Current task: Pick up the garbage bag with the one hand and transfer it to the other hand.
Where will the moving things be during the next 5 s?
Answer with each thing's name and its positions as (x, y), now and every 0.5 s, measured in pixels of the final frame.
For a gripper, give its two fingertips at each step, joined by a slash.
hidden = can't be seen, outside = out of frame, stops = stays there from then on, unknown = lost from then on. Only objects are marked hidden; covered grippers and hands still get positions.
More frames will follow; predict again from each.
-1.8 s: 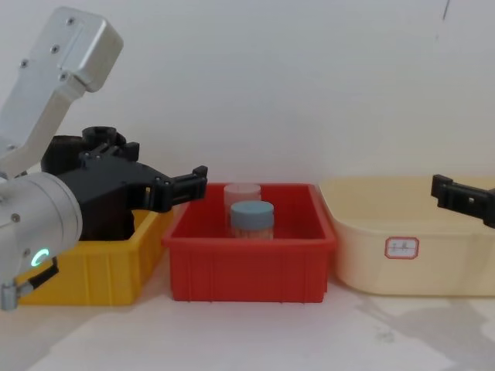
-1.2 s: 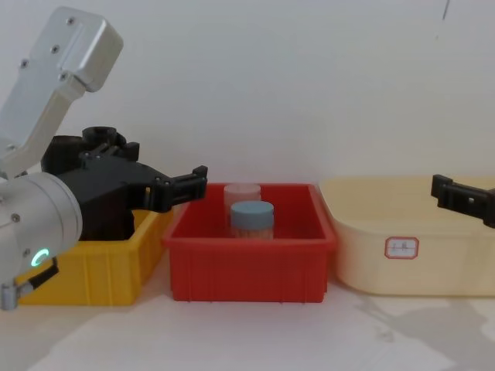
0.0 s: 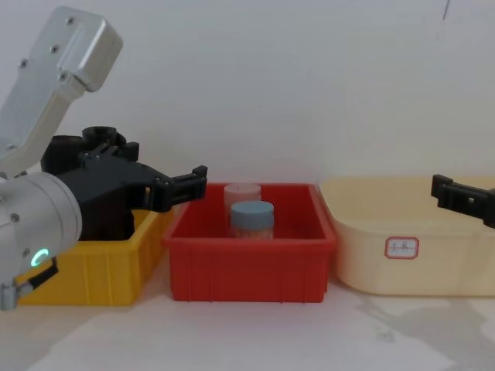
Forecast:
black garbage bag roll: (69, 208) (69, 208) (69, 208) (69, 208) (69, 208) (69, 208) (69, 208) (84, 152) (99, 96) (154, 66) (219, 51)
robot's left gripper: (142, 148)/(206, 173) (107, 161)/(174, 184) (48, 158)/(119, 174) (14, 152)/(85, 162) (17, 146)/(84, 156) (41, 148)/(103, 158) (63, 150)/(101, 157) (70, 143)/(102, 149) (89, 50)/(121, 56) outside outside

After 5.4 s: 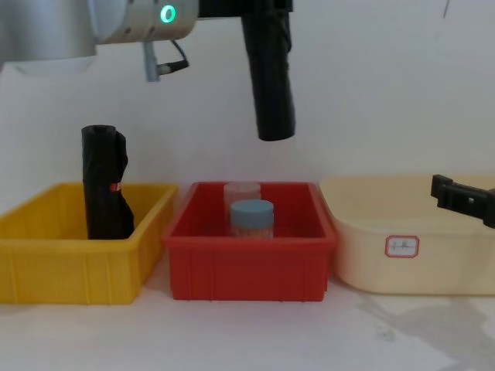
black garbage bag roll: (270, 66) (288, 70) (306, 75) (317, 78) (318, 79) (318, 79) (318, 79) (318, 79) (318, 79) (320, 80) (353, 94)
robot's left gripper: (263, 3)/(294, 1) (299, 14)/(330, 13) (311, 17)/(342, 16) (314, 19)/(345, 18) (315, 19)/(346, 18) (315, 19)/(346, 18) (315, 19)/(346, 18) (315, 19)/(346, 18) (315, 19)/(346, 18) (312, 19)/(350, 18) (300, 18)/(359, 16)
robot's right gripper: (433, 176)/outside (430, 175)/outside (379, 156)/(443, 147) (327, 133)/(389, 123) (312, 124)/(372, 111) (303, 128)/(362, 117) (296, 131)/(353, 122) (290, 132)/(341, 124) (298, 131)/(327, 126) (300, 131)/(328, 128) (316, 130)/(344, 127)

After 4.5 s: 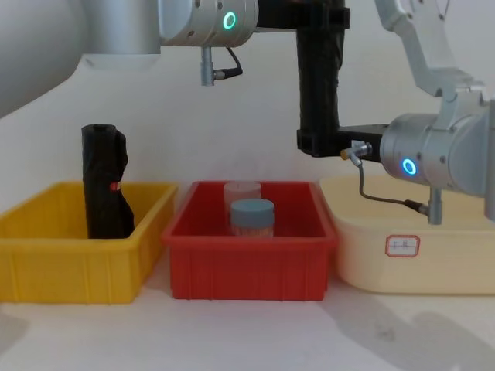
black garbage bag roll: (320, 80) (353, 94) (386, 108) (406, 139) (405, 195) (410, 230) stops
robot's left gripper: (312, 19)/(350, 18) (300, 18)/(359, 16) (274, 17)/(333, 9) (230, 9)/outside (188, 6)/outside (175, 4)/outside (171, 3)/outside stops
robot's right gripper: (300, 131)/(328, 128) (316, 130)/(344, 127) (361, 148)/(389, 147) (407, 176)/(436, 174) (427, 185)/(480, 180) (422, 185)/(481, 178) (380, 182)/(438, 174) (300, 171)/(358, 163) (243, 176)/(303, 163) (206, 200)/(268, 182) (205, 197)/(267, 185)

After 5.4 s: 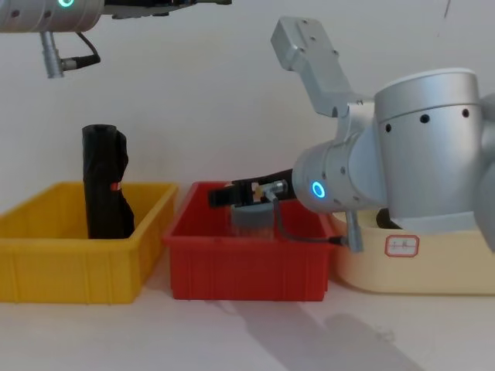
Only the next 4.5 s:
blue-lidded toothpick jar: (252, 236) (252, 236) (252, 236) (256, 219) (304, 181) (379, 136) (396, 247) stops
robot's left gripper: (170, 3)/outside (170, 3)/outside (170, 3)/outside (170, 3)/outside (170, 3)/outside (170, 3)/outside (170, 3)/outside (170, 3)/outside (174, 17)/(234, 8) (197, 59)/(255, 57)
robot's right gripper: (214, 195)/(274, 187) (219, 204)/(277, 197) (222, 211)/(275, 204) (229, 202)/(268, 198) (266, 134)/(305, 137) (359, 86)/(398, 94) (402, 100)/(460, 112) (388, 107)/(446, 116) (357, 116)/(411, 119) (323, 134)/(376, 129)

